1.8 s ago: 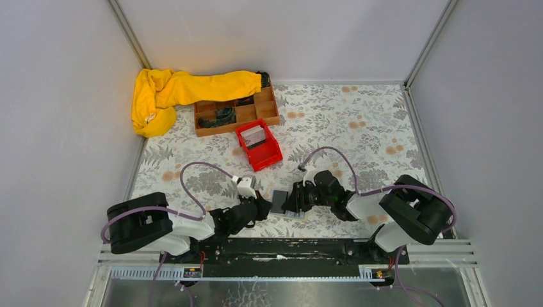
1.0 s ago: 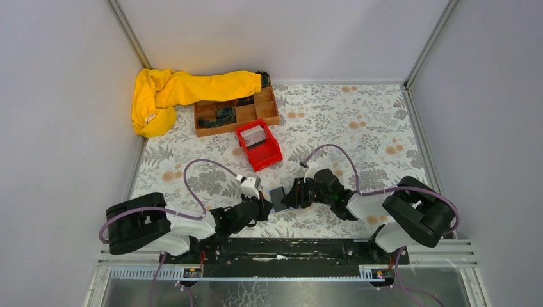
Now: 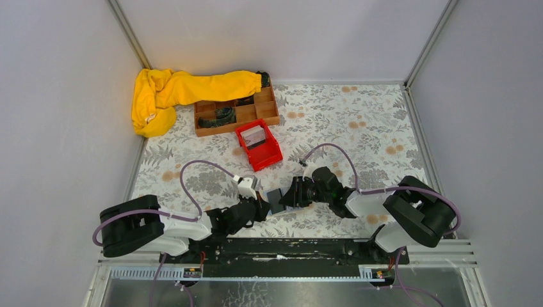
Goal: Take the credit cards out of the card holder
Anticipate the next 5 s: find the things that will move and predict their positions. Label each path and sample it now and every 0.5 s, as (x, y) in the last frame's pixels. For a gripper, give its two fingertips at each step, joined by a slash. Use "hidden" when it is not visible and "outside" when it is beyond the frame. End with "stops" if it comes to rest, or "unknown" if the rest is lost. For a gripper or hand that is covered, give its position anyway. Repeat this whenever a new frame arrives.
clear-pocket card holder: (284, 200) (284, 202) (283, 202) (283, 201) (283, 199) (283, 197) (282, 196) (282, 195) (282, 193) (279, 189) (277, 186)
robot's right gripper: (279, 202)/(283, 201) (276, 201)/(280, 200) (279, 202)/(283, 201) (279, 202)/(283, 201) (278, 200)/(282, 200) (277, 199)/(281, 198) (274, 195)/(277, 194) (276, 196)/(280, 195) (277, 196)/(281, 196) (275, 192)/(279, 192) (269, 203)/(272, 201)

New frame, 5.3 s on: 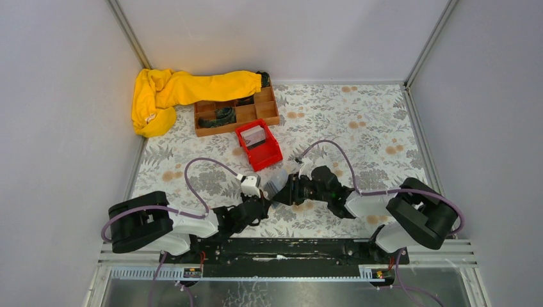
black credit card: (272, 193) (279, 196) (278, 195) (278, 199) (278, 196) (275, 194) (275, 193) (275, 193) (277, 192) (282, 191) (287, 190)
clear-pocket card holder: (277, 185) (287, 196) (286, 196) (287, 203) (286, 197) (284, 192) stops
robot's right gripper: (273, 199)/(277, 197) (280, 204)/(285, 201) (278, 202)/(283, 201) (277, 208)/(281, 207) (278, 204)/(282, 203) (278, 198)/(282, 198) (276, 197)/(279, 196) (274, 199)/(277, 199) (275, 198)/(278, 197) (282, 195)/(286, 195) (287, 194)/(289, 194)

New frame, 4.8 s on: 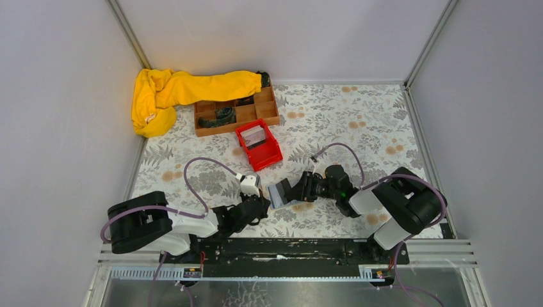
black credit card: (285, 191) (289, 189) (294, 182) (292, 191) (289, 202) (289, 203) (289, 203) (290, 203) (292, 204) (293, 205) (301, 196)
robot's left gripper: (269, 203)/(269, 203) (269, 203)/(269, 203) (264, 195)/(278, 198) (257, 166)/(267, 169) (275, 183)/(282, 190) (279, 187)/(284, 193) (282, 196)/(284, 200) (283, 200)/(283, 200) (285, 201)/(285, 201) (285, 200)/(286, 202) (265, 173)/(280, 182)
robot's right gripper: (285, 195)/(288, 194) (292, 193)/(292, 193) (298, 186)/(298, 186) (296, 196)/(296, 196) (295, 207)/(295, 207) (295, 207)/(295, 207) (295, 207)/(295, 207) (295, 206)/(295, 204) (295, 203)/(295, 201) (295, 203)/(295, 203) (305, 183)/(305, 183)

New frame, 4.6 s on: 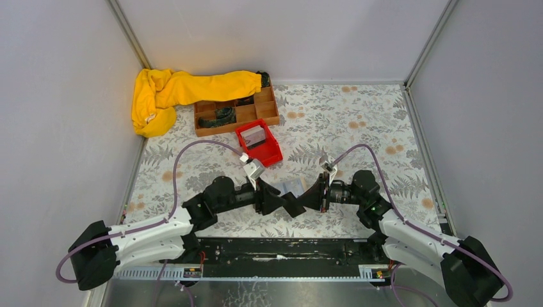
black credit card: (293, 204) (305, 193) (316, 181) (316, 182) (316, 182) (316, 182) (316, 182) (316, 183) (306, 171) (286, 152) (262, 136)
robot's left gripper: (281, 193)/(288, 203) (267, 162)/(284, 171) (268, 147)/(284, 154) (269, 150)/(285, 157) (272, 151)/(287, 158) (273, 153)/(287, 160) (272, 160)/(286, 167) (267, 167)/(281, 174) (270, 162)/(285, 171) (238, 158)/(257, 161) (218, 165)/(237, 163)
robot's right gripper: (295, 202)/(295, 202) (310, 180)/(310, 180) (320, 179)/(320, 179) (320, 180)/(320, 180) (320, 181)/(320, 181) (320, 180)/(320, 180) (320, 180)/(320, 180) (320, 181)/(320, 181) (311, 178)/(311, 178) (284, 140)/(284, 140) (260, 131)/(260, 131)

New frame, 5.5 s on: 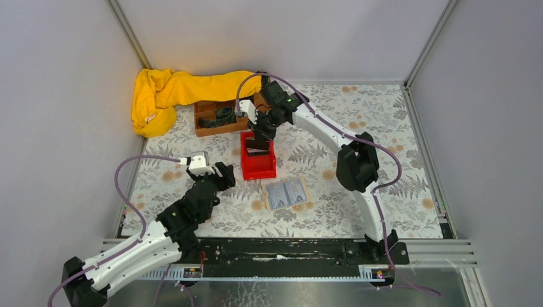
red plastic bin: (258, 155) (258, 155) (258, 155) (258, 155) (259, 154) (260, 151) (260, 149) (260, 147) (260, 145) (261, 142) (261, 140)
robot's right gripper: (255, 141)/(255, 141) (254, 144)/(254, 144) (253, 143)/(253, 143) (254, 145)/(254, 145) (256, 147)/(256, 143) (258, 147)/(259, 143) (259, 144)/(260, 141) (259, 140)/(259, 137) (259, 136)/(260, 133) (258, 134)/(259, 128) (258, 125)/(260, 119)

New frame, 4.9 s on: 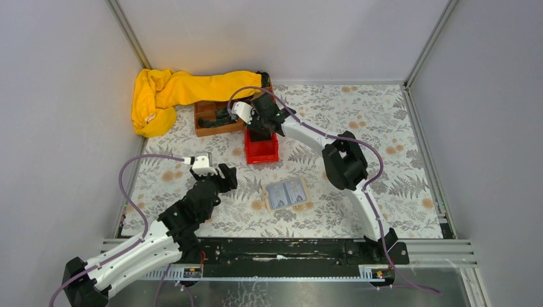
robot's left gripper: (217, 169)/(235, 168) (218, 169)/(236, 169) (220, 169)/(238, 169) (219, 169)/(237, 168) (219, 169)/(237, 168) (219, 169)/(237, 168) (219, 169)/(237, 168) (220, 169)/(237, 168) (226, 170)/(242, 171) (262, 186)/(270, 188) (268, 190)/(286, 189)
robot's right gripper: (257, 126)/(259, 120) (262, 121)/(264, 116) (266, 109)/(270, 104) (271, 127)/(280, 121) (272, 136)/(278, 132) (273, 135)/(276, 133) (273, 137)/(275, 135) (274, 142)/(279, 137) (281, 134)/(289, 128) (310, 178)/(310, 178) (310, 194)/(310, 194)

